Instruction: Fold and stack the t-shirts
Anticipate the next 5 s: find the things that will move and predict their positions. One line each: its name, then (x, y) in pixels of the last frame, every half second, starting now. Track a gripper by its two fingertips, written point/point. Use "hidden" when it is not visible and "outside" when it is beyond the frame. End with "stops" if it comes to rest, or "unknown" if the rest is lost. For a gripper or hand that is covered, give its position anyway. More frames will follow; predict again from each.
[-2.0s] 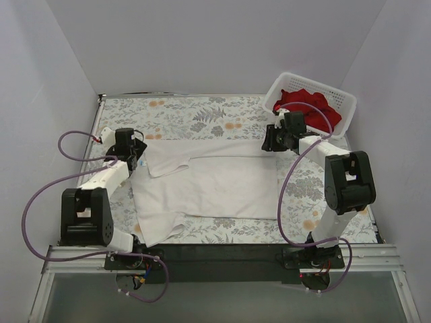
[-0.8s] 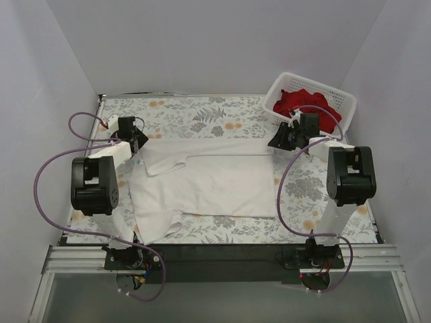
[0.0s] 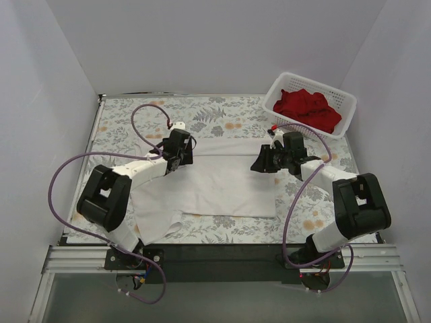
robot's left gripper: (175, 158)/(188, 157) (179, 156)/(190, 157) (182, 161)/(187, 162) (186, 162)/(190, 162) (171, 160)/(183, 157) (148, 175)/(160, 166) (149, 172)/(160, 163) (150, 174)/(161, 164) (151, 176)/(162, 166) (156, 176)/(158, 174) (146, 181)/(155, 171)
robot's right gripper: (251, 167)/(256, 167) (252, 169)/(256, 169) (252, 170)/(257, 169) (252, 170)/(257, 170) (252, 170)/(256, 170) (236, 163)/(240, 163) (193, 157)/(196, 156) (180, 160)/(183, 160) (183, 163)/(185, 164) (184, 163)/(186, 164) (189, 158)/(192, 158)

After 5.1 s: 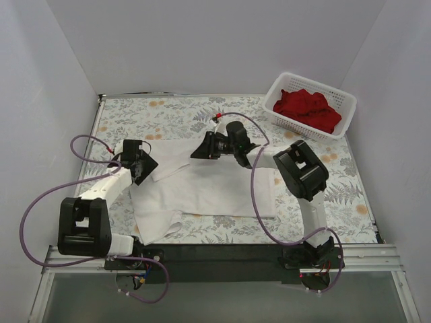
white t-shirt: (199, 182) (199, 182) (198, 182) (198, 182) (197, 182) (200, 174) (203, 167) stops
robot's left gripper: (144, 176)/(154, 166) (149, 151)/(156, 144) (144, 150)/(151, 144) (149, 146)/(160, 138) (156, 153)/(167, 148) (162, 142)/(173, 137) (152, 143)/(166, 133) (136, 188)/(148, 178) (139, 194)/(147, 188) (140, 195)/(145, 191) (142, 194)/(143, 193)
robot's right gripper: (192, 155)/(194, 155) (239, 146)/(243, 147) (260, 149)/(262, 150) (261, 147)/(264, 147) (262, 151)/(266, 151) (264, 134)/(268, 134) (259, 136)/(266, 135) (251, 169)/(258, 166) (257, 184)/(264, 182) (258, 183)/(265, 181) (264, 187)/(274, 185)

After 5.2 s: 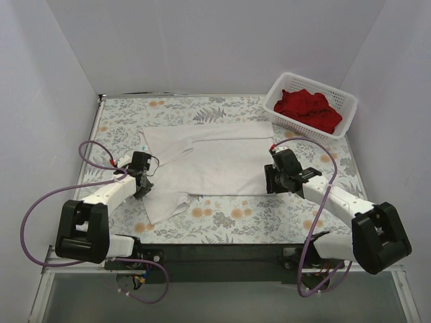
white t-shirt: (203, 165) (203, 165) (203, 165) (208, 168) (211, 162) (212, 158) stops
robot's left gripper: (142, 194)/(143, 193) (142, 194)/(143, 193) (143, 195)/(144, 194) (143, 189)/(144, 188) (144, 175)/(145, 174) (146, 162)/(147, 161) (148, 162)/(149, 161) (148, 160)/(149, 159) (147, 160)/(148, 159) (143, 162)/(151, 155) (150, 171)/(164, 162)
robot's right gripper: (267, 188)/(277, 187) (272, 194)/(280, 194) (277, 194)/(277, 194) (282, 200)/(282, 200) (282, 175)/(282, 175) (283, 170)/(283, 170) (282, 167)/(282, 167) (281, 166)/(281, 166) (281, 163)/(281, 163) (276, 163)/(283, 163) (273, 162)/(289, 162)

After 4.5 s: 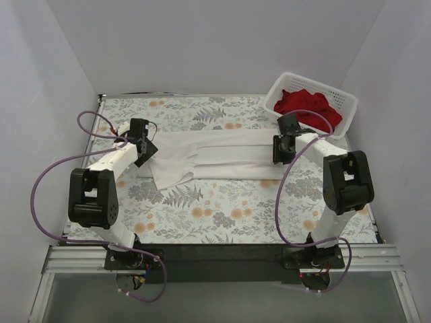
robot's left gripper: (143, 161)/(151, 154) (151, 174)/(165, 165) (154, 188)/(164, 183) (158, 186)/(160, 184) (164, 154)/(165, 153) (161, 143)/(163, 143) (158, 138)/(169, 131) (145, 151)/(151, 145) (143, 176)/(148, 171) (143, 167)/(151, 159) (146, 176)/(153, 169)
robot's right gripper: (276, 162)/(283, 163) (272, 164)/(289, 165) (270, 179)/(286, 179) (269, 182)/(284, 182) (269, 182)/(283, 182) (267, 182)/(282, 181) (264, 168)/(276, 168) (265, 162)/(270, 163) (270, 158)/(275, 159) (263, 159)/(270, 160) (269, 173)/(274, 176)

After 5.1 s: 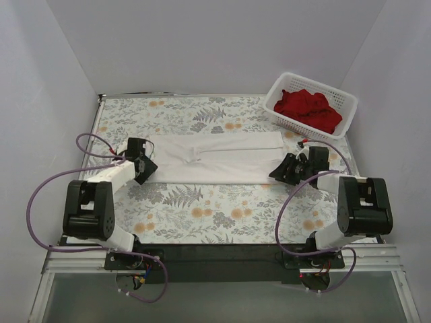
white t-shirt: (214, 159) (215, 161) (215, 164) (217, 164) (218, 164) (218, 164) (221, 163) (218, 165) (216, 165) (216, 165) (216, 168)
robot's left gripper: (146, 179)/(153, 171) (144, 170)/(152, 161) (145, 175)/(154, 167) (144, 175)/(152, 167) (144, 176)/(152, 168) (156, 176)/(165, 169) (160, 175)/(169, 169) (166, 142)/(176, 138) (164, 139)/(179, 135) (175, 152)/(186, 147) (173, 148)/(184, 144)
robot's right gripper: (270, 175)/(276, 178) (255, 169)/(263, 171) (193, 156)/(200, 156) (186, 162)/(192, 163) (199, 155)/(206, 156) (242, 169)/(248, 167) (257, 180)/(262, 179) (231, 222)/(236, 218) (237, 204)/(242, 201) (244, 210)/(245, 209) (231, 223)/(232, 222)

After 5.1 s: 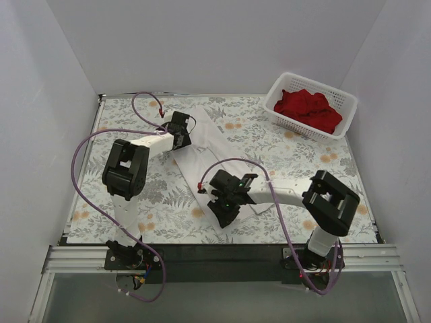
white t-shirt: (215, 170) (205, 167) (205, 167) (205, 167) (205, 167) (204, 167) (204, 167) (204, 170) (207, 178) (209, 173) (210, 164)
robot's left gripper: (171, 147)/(183, 143) (168, 138)/(182, 133) (172, 137)/(188, 129) (171, 193)/(187, 185) (173, 212)/(187, 205) (177, 220)/(189, 214) (184, 224)/(193, 220) (188, 228)/(192, 226) (188, 245)/(189, 244) (188, 216)/(189, 216) (182, 179)/(183, 178)
robot's right gripper: (221, 226)/(222, 225) (201, 217)/(203, 213) (241, 198)/(250, 193) (250, 204)/(257, 201) (250, 206)/(254, 205) (251, 208)/(251, 208) (249, 209)/(249, 209) (248, 210)/(248, 210) (253, 234)/(253, 234) (246, 195)/(246, 195) (243, 169)/(243, 169)

